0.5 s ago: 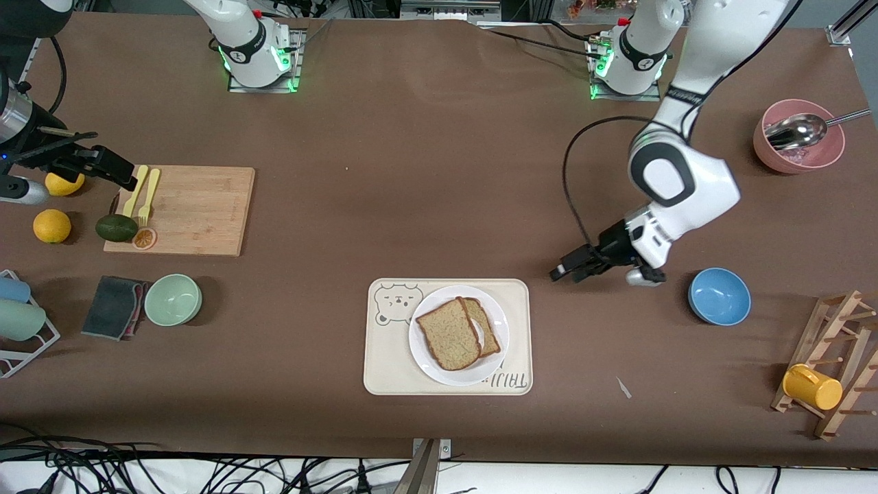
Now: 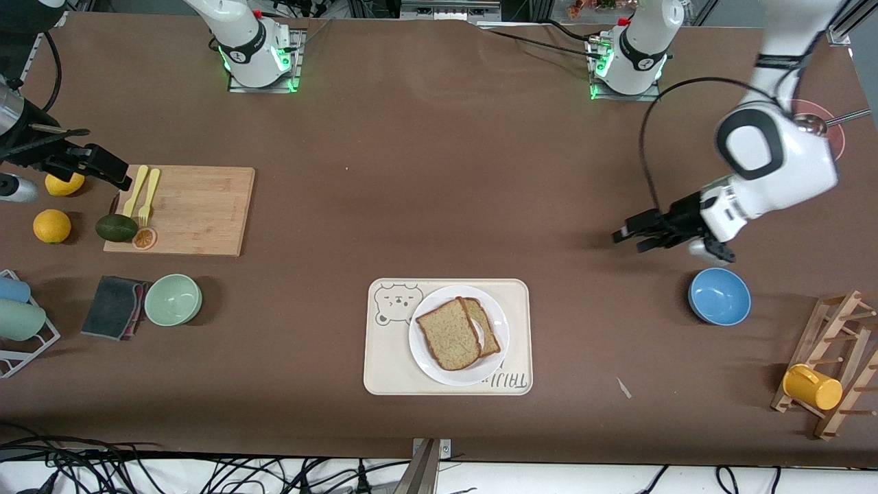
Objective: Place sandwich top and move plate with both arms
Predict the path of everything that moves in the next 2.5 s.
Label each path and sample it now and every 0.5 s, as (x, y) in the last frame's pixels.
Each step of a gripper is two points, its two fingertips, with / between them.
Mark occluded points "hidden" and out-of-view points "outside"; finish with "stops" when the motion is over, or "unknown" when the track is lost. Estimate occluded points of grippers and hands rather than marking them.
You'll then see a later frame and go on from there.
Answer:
robot's left gripper: (615, 239)/(638, 248) (693, 214)/(730, 218) (716, 190)/(764, 183) (738, 176)/(788, 168) (737, 176)/(788, 169) (736, 159)/(789, 161)

